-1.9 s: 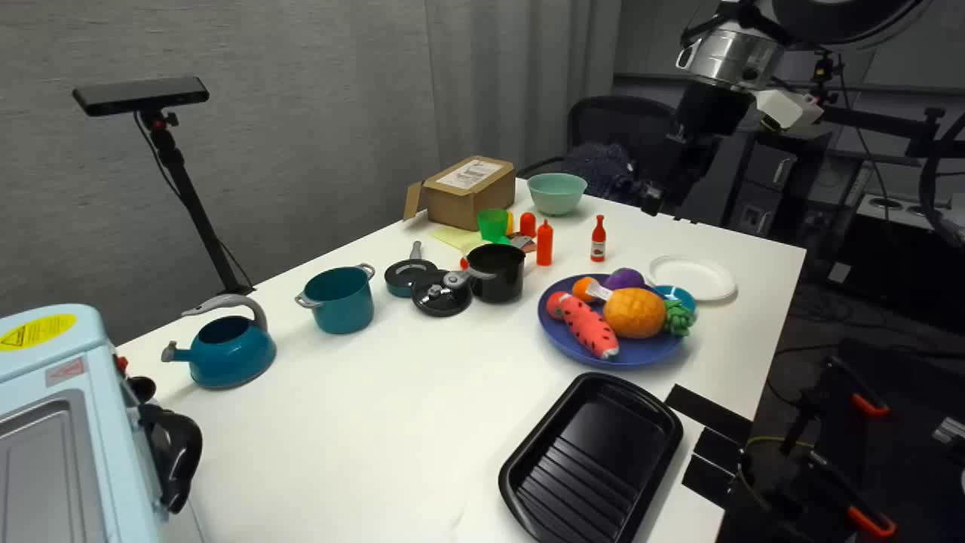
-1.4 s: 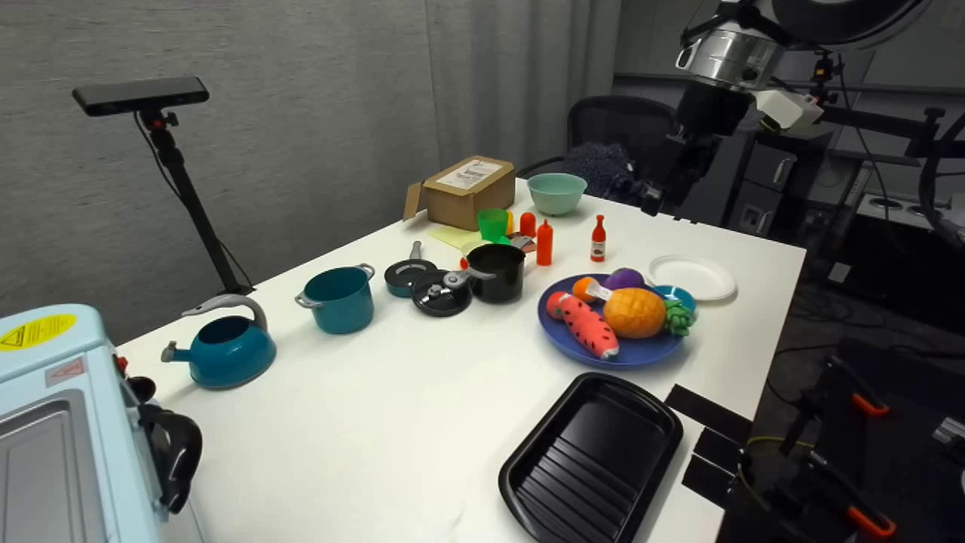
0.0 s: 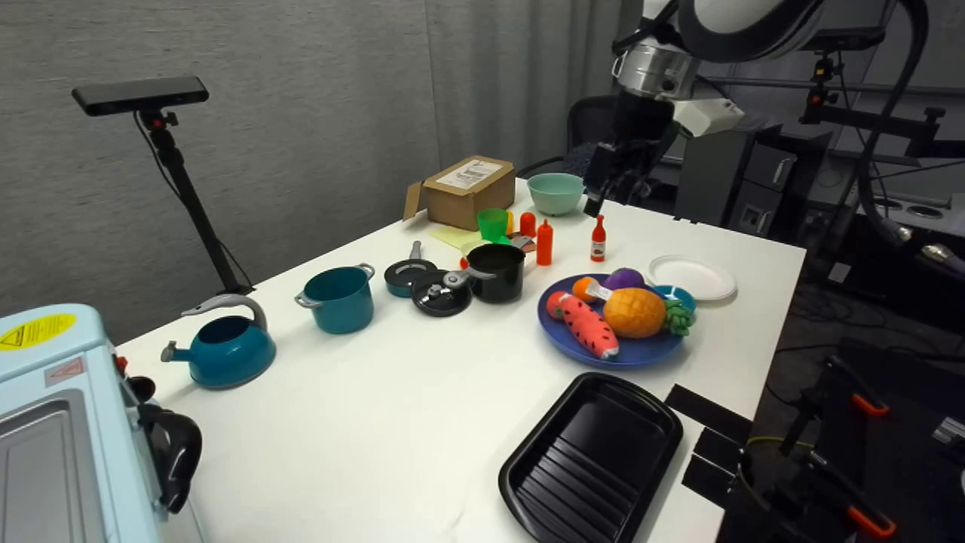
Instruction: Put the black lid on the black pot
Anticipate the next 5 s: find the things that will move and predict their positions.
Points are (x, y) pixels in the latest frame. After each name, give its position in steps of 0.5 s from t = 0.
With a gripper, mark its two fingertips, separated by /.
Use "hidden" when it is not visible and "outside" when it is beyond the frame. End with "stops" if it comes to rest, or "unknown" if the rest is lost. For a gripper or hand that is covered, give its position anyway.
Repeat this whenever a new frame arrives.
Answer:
gripper: (621, 202)/(593, 214) (549, 206)/(514, 219) (504, 219)/(465, 229) (505, 218)/(465, 227) (492, 228)/(449, 233) (469, 253)/(425, 257) (459, 260)/(415, 262) (454, 282)/(410, 284) (445, 280)/(402, 281) (449, 286)/(408, 289) (435, 282)/(418, 284)

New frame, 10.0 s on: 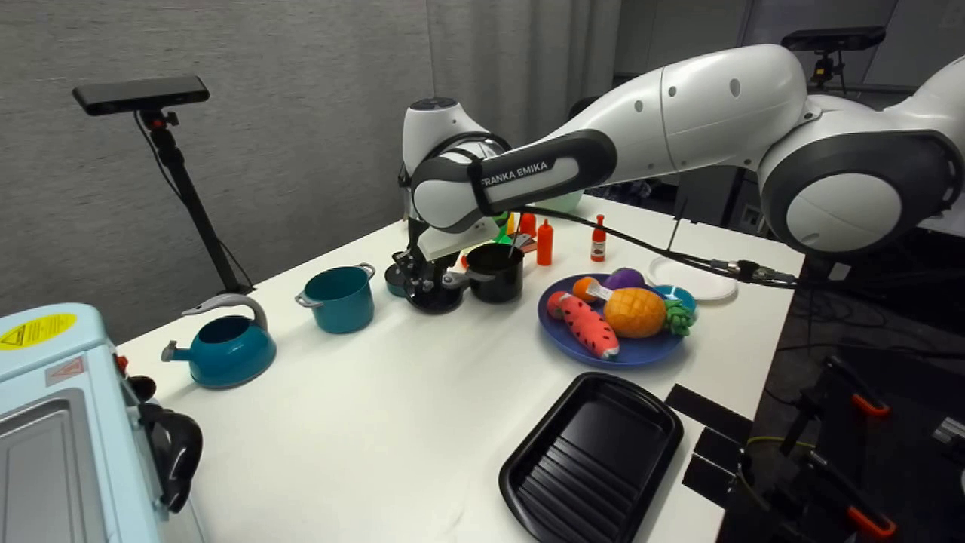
black lid with gray handle: (436, 293) (434, 293) (408, 274) (397, 250) (432, 227) (472, 216) (486, 242) (491, 252) (491, 251) (480, 258) (485, 261)
gripper: (439, 283)/(421, 290) (435, 285)/(421, 290) (407, 271)/(393, 277) (398, 247)/(385, 254) (429, 214)/(416, 222) (475, 210)/(463, 218) (489, 237)/(478, 245) (485, 251)/(474, 258) (489, 247)/(478, 255) (478, 250)/(467, 257) (482, 263)/(470, 270)

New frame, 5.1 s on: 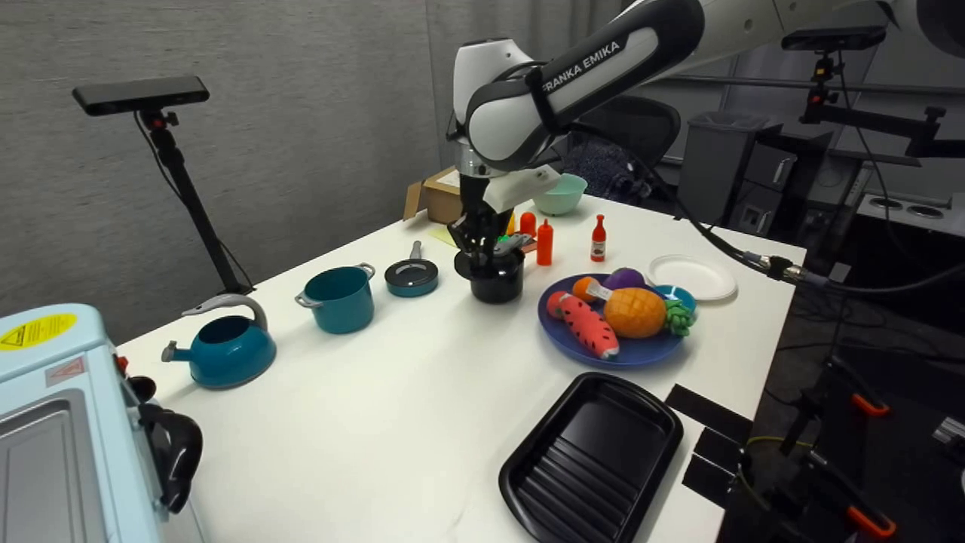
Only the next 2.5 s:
gripper: (488, 258)/(476, 265) (510, 239)/(498, 245) (505, 247)/(492, 254) (503, 242)/(490, 248) (498, 245)/(486, 251) (478, 260)/(466, 266)

